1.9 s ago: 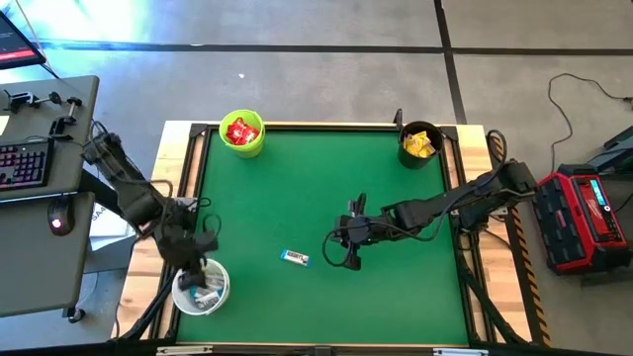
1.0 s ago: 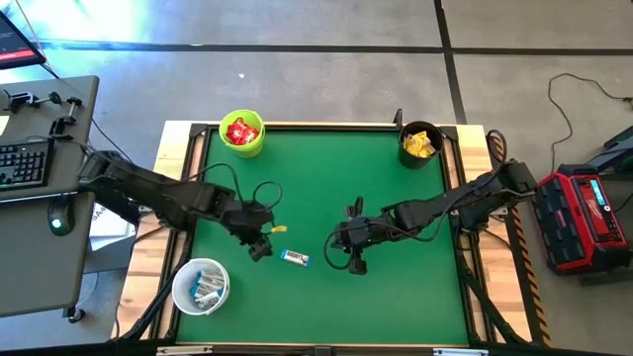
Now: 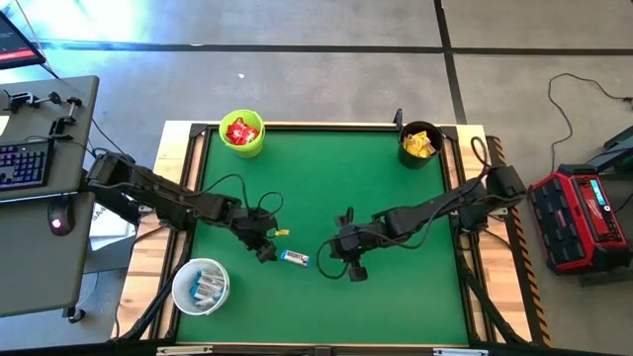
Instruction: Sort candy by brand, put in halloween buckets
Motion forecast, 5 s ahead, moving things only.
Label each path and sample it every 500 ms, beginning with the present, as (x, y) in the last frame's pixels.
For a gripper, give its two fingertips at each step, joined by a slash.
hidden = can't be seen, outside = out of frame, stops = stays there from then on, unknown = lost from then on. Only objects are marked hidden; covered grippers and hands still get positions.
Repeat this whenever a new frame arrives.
robot's left gripper: (271, 255)/(276, 261) (271, 250)/(277, 254) (276, 254)/(282, 258) (277, 255)/(282, 259) (277, 254)/(282, 258) (277, 255)/(282, 259) (278, 254)/(283, 258) (279, 253)/(284, 257) (281, 251)/(286, 255) stops
robot's right gripper: (331, 255)/(331, 255) (319, 260)/(319, 260) (316, 261)/(316, 261) (312, 265)/(312, 265) (310, 261)/(310, 261) (313, 265)/(313, 265) (306, 262)/(306, 262) (312, 266)/(312, 266) (306, 264)/(306, 264) (302, 262)/(302, 262) (301, 260)/(301, 260)

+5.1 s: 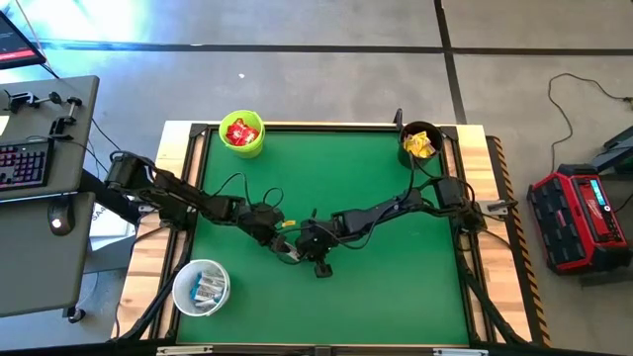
white and blue candy bar: (291, 251) (291, 251) (293, 249) (254, 260) (214, 271) (194, 280) (200, 282) (204, 284) stops
robot's left gripper: (285, 250)/(289, 253) (288, 249)/(288, 250) (285, 248)/(286, 248) (258, 248)/(258, 249) (200, 275)/(200, 275) (189, 276)/(189, 277) (199, 281)/(199, 282) (197, 287)/(197, 289) (195, 290)/(194, 295) (207, 285)/(205, 288) (238, 258)/(238, 258)
robot's right gripper: (300, 260)/(300, 260) (300, 260)/(300, 260) (297, 249)/(297, 249) (296, 245)/(296, 245) (294, 234)/(294, 234) (294, 227)/(294, 227) (295, 227)/(295, 227) (295, 226)/(295, 226) (295, 226)/(295, 226) (293, 221)/(293, 221) (298, 210)/(298, 210)

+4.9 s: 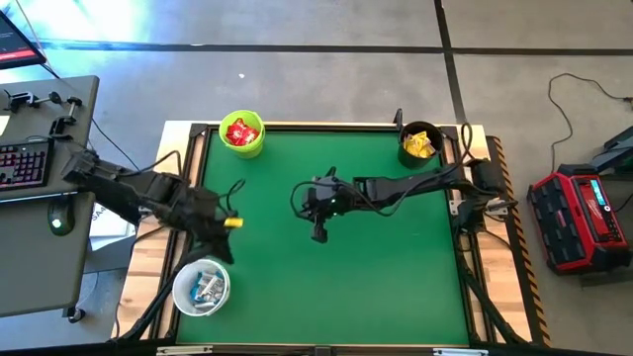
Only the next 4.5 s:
robot's left gripper: (230, 266)/(230, 266) (271, 219)/(271, 219) (291, 183)/(291, 183) (282, 181)/(282, 181) (264, 186)/(264, 186) (257, 195)/(257, 195) (249, 185)/(249, 185) (247, 173)/(247, 173) stops
robot's right gripper: (295, 214)/(295, 214) (324, 189)/(324, 189) (349, 180)/(349, 180) (360, 179)/(360, 179) (378, 183)/(378, 183) (393, 190)/(393, 190) (400, 183)/(400, 183) (400, 175)/(400, 175) stops

